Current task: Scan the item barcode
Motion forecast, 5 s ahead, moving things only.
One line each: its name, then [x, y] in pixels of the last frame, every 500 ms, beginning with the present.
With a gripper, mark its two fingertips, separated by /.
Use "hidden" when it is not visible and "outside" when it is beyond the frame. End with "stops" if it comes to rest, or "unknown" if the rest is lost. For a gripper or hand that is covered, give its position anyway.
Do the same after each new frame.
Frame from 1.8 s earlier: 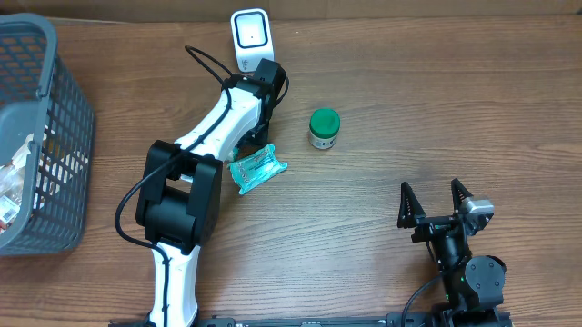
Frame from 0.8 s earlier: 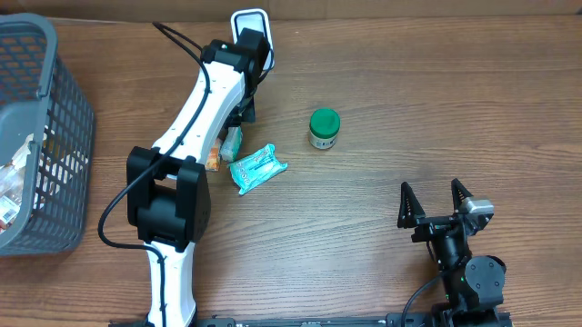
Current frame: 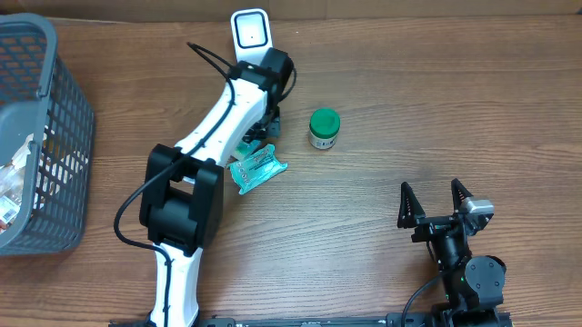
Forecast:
teal wet wipes packet: [257, 169] [257, 169] [260, 174] [280, 186] stops
robot's left gripper: [251, 135]/[251, 135] [258, 147]/[259, 147] [260, 162]/[260, 162] [291, 176]/[291, 176] [281, 147]/[293, 148] [172, 74]/[202, 69] outside outside/[14, 110] [17, 161]/[44, 134] [29, 173]/[56, 149] [31, 175]/[53, 155]

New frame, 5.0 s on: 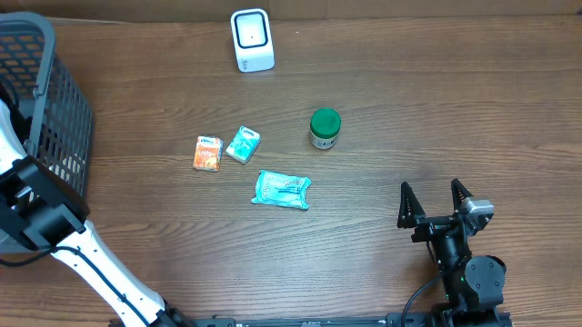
robot's left gripper: [31, 175]/[53, 156] [38, 170]/[45, 164] [8, 149]/[21, 135] outside outside/[4, 149] [15, 178]/[46, 149] [24, 189]/[54, 162] [29, 182]/[43, 170] [30, 176]/[43, 165] outside [25, 175]/[38, 161]

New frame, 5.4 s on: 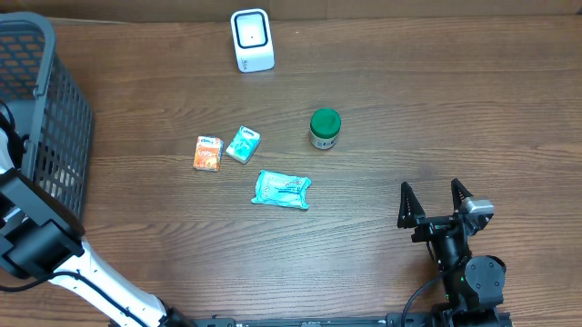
cream and brown snack pouch: [24, 181] [18, 180] [16, 177] [13, 173] [3, 116] [109, 49] [231, 98] [271, 122] [295, 129] [295, 140] [289, 151]
robot's left gripper: [31, 191]/[50, 172] [32, 197]/[58, 170] [48, 187]/[52, 182] [52, 189]/[53, 188] [0, 111]/[1, 110] [122, 66]/[123, 66] [238, 131]/[239, 131] [258, 148]/[258, 148] [290, 145]/[291, 145] [285, 177]/[285, 178] [290, 179]/[291, 179]

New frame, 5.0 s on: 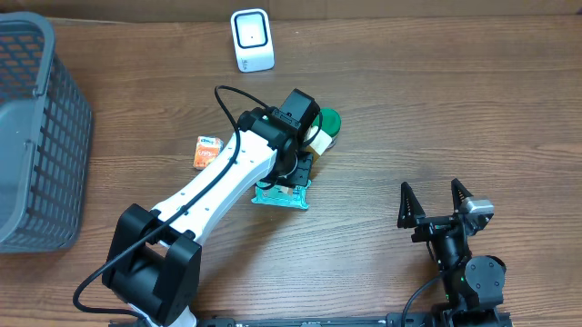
small teal tissue pack: hidden [243, 144] [240, 140] [233, 132] [225, 124] stops
cream and brown snack pouch: [289, 151] [291, 152] [291, 161] [283, 168] [274, 163] stops
robot's left gripper: [290, 179]/[291, 179] [293, 179]/[293, 179] [286, 182]/[286, 183] [270, 190]/[270, 190] [254, 177]/[256, 184] [255, 162]/[269, 203] [270, 128]/[300, 169] [179, 140]/[227, 140] [135, 149]/[181, 138] [127, 150]/[175, 139] [127, 150]/[175, 139]
robot's right gripper: [407, 185]/[452, 181] [407, 185]/[452, 181] [407, 185]/[452, 181] [407, 185]/[452, 181] [407, 185]/[452, 181] [407, 185]/[452, 181] [407, 185]/[452, 181] [407, 185]/[452, 181] [389, 194]/[431, 180] [380, 170]/[421, 156] [362, 112]/[401, 110]

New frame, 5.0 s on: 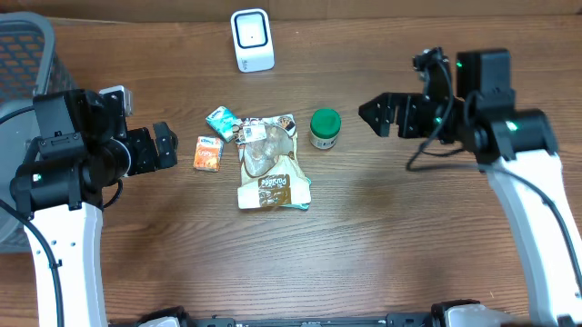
robot's right gripper: [362, 112]/[401, 110] [326, 99]/[367, 91] [320, 123]/[352, 101] [314, 132]/[342, 108] [313, 134]/[340, 111] [313, 125]/[333, 111] [318, 122]/[342, 117] [319, 127]/[348, 129] [318, 134]/[348, 124] [319, 132]/[343, 123] [317, 130]/[340, 125]

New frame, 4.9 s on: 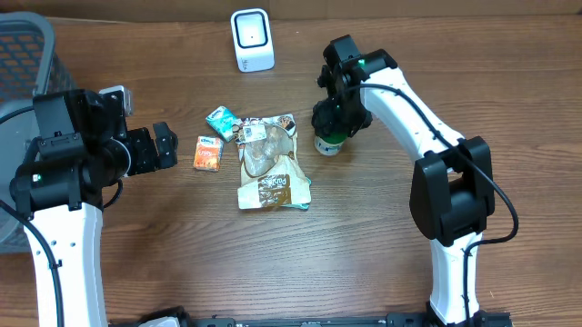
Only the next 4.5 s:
white jar with green lid: [331, 134] [296, 86] [306, 39] [313, 28] hidden hidden hidden hidden [250, 3] [251, 2]
robot's right gripper: [321, 133]/[344, 128] [293, 78]/[313, 79] [314, 31]/[319, 41] [315, 19]/[328, 29] [253, 2]/outside [252, 5]/outside [252, 9]/outside [250, 14]/outside [252, 13]/outside [247, 9]/outside

